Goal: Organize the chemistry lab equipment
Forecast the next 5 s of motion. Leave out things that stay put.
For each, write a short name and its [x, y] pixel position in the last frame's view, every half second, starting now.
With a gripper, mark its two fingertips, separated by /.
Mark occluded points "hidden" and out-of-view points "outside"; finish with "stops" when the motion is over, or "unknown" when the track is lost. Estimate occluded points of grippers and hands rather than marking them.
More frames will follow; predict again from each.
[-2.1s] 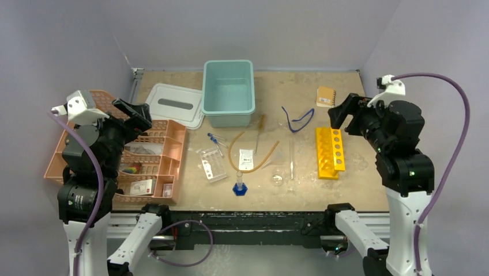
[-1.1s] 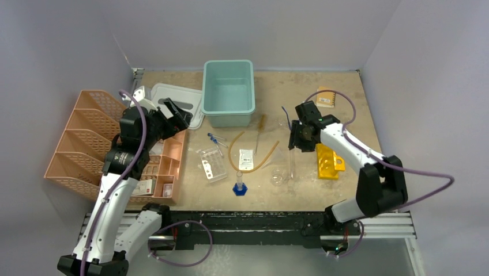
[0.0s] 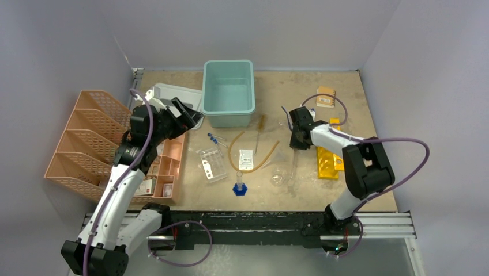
clear glass test tube: [294, 161] [293, 143] [282, 130] [277, 131] [274, 131] [271, 131] [270, 131] [270, 132] [282, 121] hidden hidden
robot's left gripper: [186, 123]/[202, 114] [214, 124]/[226, 116] [263, 135]/[277, 133] [276, 139]/[281, 139] [275, 136]/[278, 137] [269, 135]/[271, 137] [267, 136]/[269, 139] [267, 138]/[268, 140] [247, 117]/[263, 125] [230, 122]/[248, 122] [231, 120]/[249, 118]
robot's right gripper: [294, 146]/[297, 147] [295, 118]/[298, 119] [284, 115]/[286, 116] [280, 115]/[281, 116] [285, 108]/[295, 115] [283, 112]/[289, 116] [281, 113]/[285, 116] [280, 118]/[282, 120] [304, 97]/[307, 98] [346, 109]/[350, 110] [352, 105]/[356, 107]

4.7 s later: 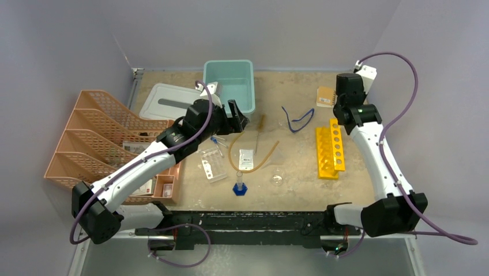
robot's left gripper: [230, 121]/[248, 120] [232, 119]/[250, 117] [231, 121]/[249, 119] [231, 121]/[249, 119] [231, 121]/[248, 118] [230, 122]/[247, 120] [230, 123]/[247, 120] [223, 124]/[242, 121] [205, 133]/[223, 129] [197, 140]/[205, 137] [188, 144]/[196, 139]
robot's right gripper: [348, 104]/[352, 106] [352, 106]/[355, 108] [350, 101]/[353, 102] [344, 105]/[348, 107] [341, 111]/[344, 112] [340, 110]/[343, 111] [337, 109]/[346, 112] [336, 91]/[355, 96] [292, 110]/[305, 110] [253, 133]/[257, 132] [224, 136]/[230, 133]

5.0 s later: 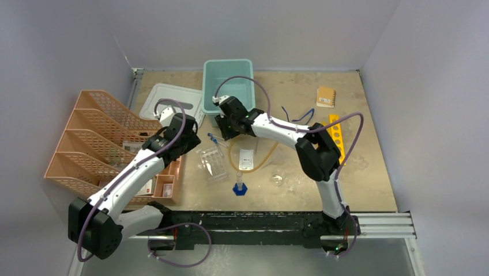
robot's left gripper: [188, 144]/[196, 139] [184, 146]/[191, 140] [180, 149]/[188, 143] [180, 149]/[188, 143] [180, 149]/[188, 143] [182, 148]/[190, 142] [193, 144]/[206, 134] [203, 137]/[209, 132] [207, 135]/[208, 135] [215, 131]/[216, 132] [216, 133]/[219, 135]
robot's right gripper: [223, 136]/[229, 133] [215, 144]/[222, 140] [213, 141]/[218, 138] [211, 141]/[216, 138] [213, 138]/[214, 137] [216, 135]/[217, 134] [204, 124]/[206, 124] [200, 124]/[201, 124] [201, 127]/[206, 126] [209, 124]/[217, 123] [215, 127]/[217, 127]

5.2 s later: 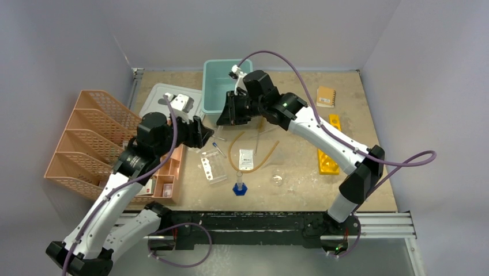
small blue-capped tube: [219, 131] hidden hidden hidden hidden hidden hidden hidden hidden hidden [199, 155]
robot's left gripper: [201, 125]/[213, 130] [127, 110]/[145, 103] [111, 117]/[131, 106] [112, 119]/[132, 107] [114, 121]/[134, 109] [115, 122]/[134, 111] [115, 123]/[134, 112] [116, 125]/[135, 113] [116, 125]/[135, 113] [116, 125]/[136, 113] [128, 122]/[148, 112]
robot's right gripper: [219, 122]/[220, 122] [208, 126]/[210, 125] [197, 141]/[199, 140] [197, 145]/[199, 144] [198, 150]/[200, 148] [199, 151]/[200, 150] [199, 150]/[200, 149] [197, 152]/[198, 151] [193, 157]/[200, 151] [190, 156]/[202, 147] [208, 137]/[214, 134]

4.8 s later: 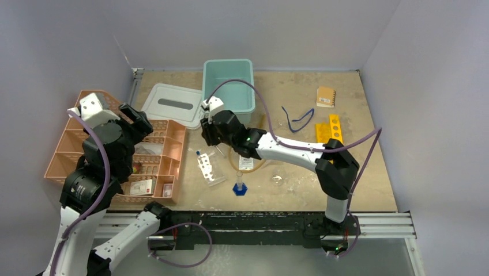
small blue-capped tube: [219, 149] hidden hidden hidden hidden [210, 114] [228, 86] [231, 71] [233, 79] [233, 78] [232, 93]
robot's left gripper: [123, 122]/[143, 112] [137, 124]/[156, 114] [144, 127]/[162, 117] [146, 128]/[164, 119] [151, 131]/[169, 121] [178, 126]/[194, 119] [211, 109]/[223, 103] [230, 93]/[240, 90] [229, 93]/[236, 91] [236, 88]/[238, 88] [233, 101]/[234, 102]
robot's right gripper: [202, 135]/[207, 132] [217, 145]/[221, 143] [221, 155]/[225, 152] [218, 150]/[221, 148] [220, 146]/[220, 146] [211, 115]/[212, 115] [228, 88]/[229, 89] [233, 71]/[233, 71] [233, 80]/[234, 80] [232, 80]/[232, 80] [230, 84]/[236, 87]

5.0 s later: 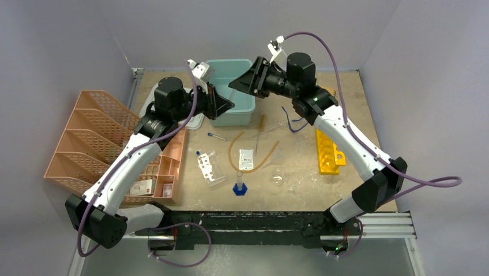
small blue-capped tube: [231, 94] [231, 100] [231, 101] [227, 103] hidden hidden hidden hidden hidden hidden hidden
robot's left gripper: [232, 102]/[233, 103] [231, 108]/[232, 109] [229, 109]/[231, 111] [188, 92]/[203, 92] [129, 93]/[145, 83] [138, 98]/[155, 89] [141, 98]/[157, 89] [142, 98]/[158, 88] [142, 99]/[158, 89] [141, 102]/[158, 92] [138, 105]/[154, 95]
robot's right gripper: [230, 84]/[237, 87] [235, 93]/[239, 94] [235, 95]/[236, 95] [229, 95]/[231, 94] [204, 143]/[205, 142] [197, 151]/[199, 150] [196, 159]/[197, 157] [197, 156]/[198, 155] [198, 155]/[199, 154] [198, 158]/[200, 156] [199, 160]/[202, 157]

